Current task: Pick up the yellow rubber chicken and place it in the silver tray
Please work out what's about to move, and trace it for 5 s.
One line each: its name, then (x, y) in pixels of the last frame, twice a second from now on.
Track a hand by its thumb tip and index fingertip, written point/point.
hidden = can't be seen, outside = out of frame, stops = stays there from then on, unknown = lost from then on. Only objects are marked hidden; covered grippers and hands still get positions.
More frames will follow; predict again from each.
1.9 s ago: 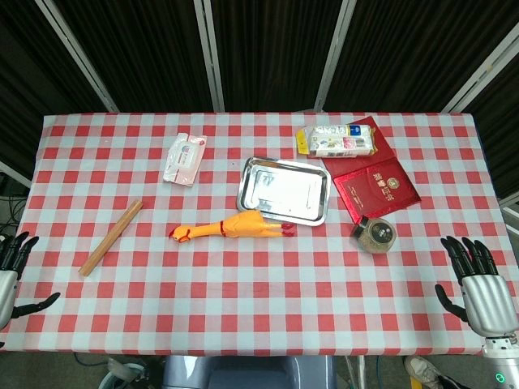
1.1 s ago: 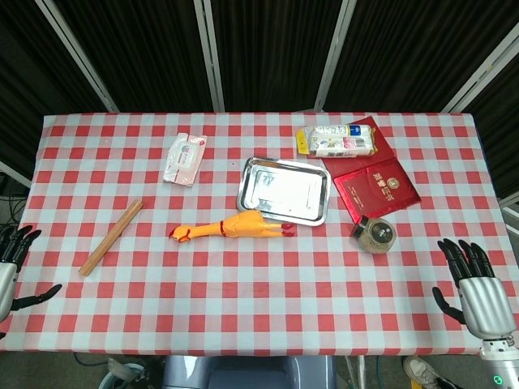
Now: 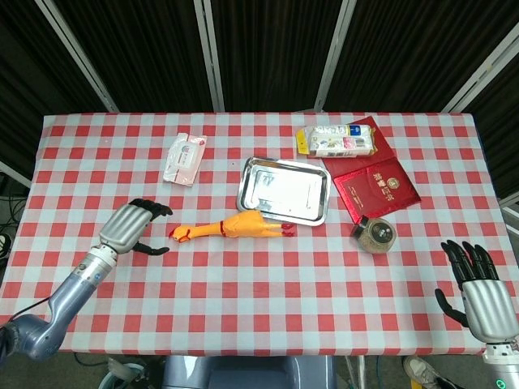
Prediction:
yellow rubber chicken: (237, 227) (237, 227) (237, 227) (237, 227) (238, 225) (243, 222) (243, 219) (242, 219) (252, 221) (269, 220) (284, 223)
left hand: (169, 249)/(172, 213) (195, 248)/(197, 216) (210, 241)/(206, 215) (219, 235)/(214, 216) (223, 233)/(218, 217) (225, 231)/(220, 215) (223, 227)/(219, 210) (221, 224)/(221, 206) (232, 225)/(235, 205) (249, 225)/(254, 205) (265, 228)/(268, 208)
right hand: (437, 289)/(442, 243) (443, 290)/(449, 243) (448, 291)/(456, 245) (456, 294)/(467, 247) (459, 294)/(470, 247) (452, 293)/(463, 245) (432, 290)/(438, 240) (385, 285)/(382, 231) (341, 275)/(334, 218) (321, 259)/(315, 204) (308, 250)/(303, 197)

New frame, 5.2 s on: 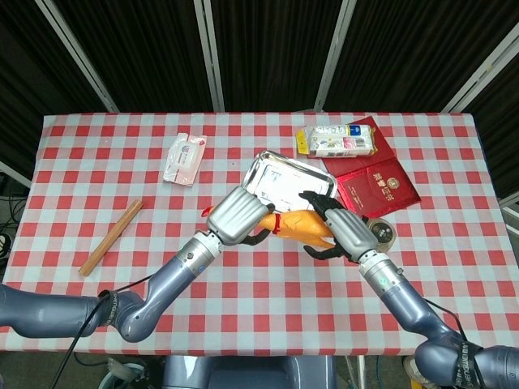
right hand: (305, 247)/(299, 194) (305, 245)/(298, 196) (305, 242)/(300, 214) (306, 242)/(301, 212) (308, 249)/(299, 209) (308, 249)/(299, 210) (309, 241)/(304, 214) (312, 243)/(307, 202) (315, 247)/(308, 201) (314, 246)/(309, 215) (314, 239)/(310, 211)

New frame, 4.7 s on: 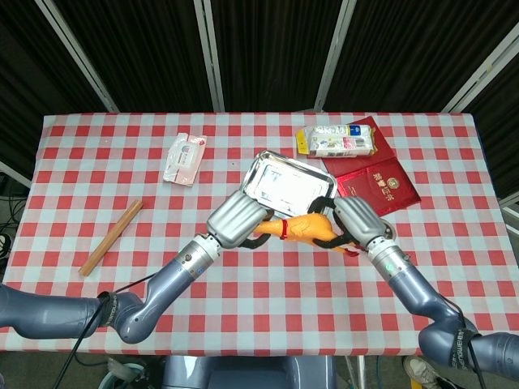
yellow rubber chicken: (294, 229) (295, 227) (295, 224) (288, 224) (281, 208) (277, 192) (281, 187) (275, 187) stops
left hand: (269, 234)/(272, 216) (270, 234)/(272, 216) (269, 231)/(270, 212) (262, 230)/(263, 212) (255, 216)/(254, 199) (254, 201)/(250, 185) (260, 196)/(255, 182) (261, 197)/(260, 166) (255, 192)/(252, 143) (221, 196)/(215, 142) (135, 226)/(116, 169)
right hand: (314, 241)/(309, 212) (315, 238)/(311, 211) (322, 248)/(315, 187) (340, 242)/(338, 179) (357, 242)/(358, 179) (369, 243)/(372, 179) (377, 242)/(380, 177) (376, 239)/(379, 174) (380, 240)/(383, 174) (386, 239)/(392, 173) (404, 234)/(412, 174)

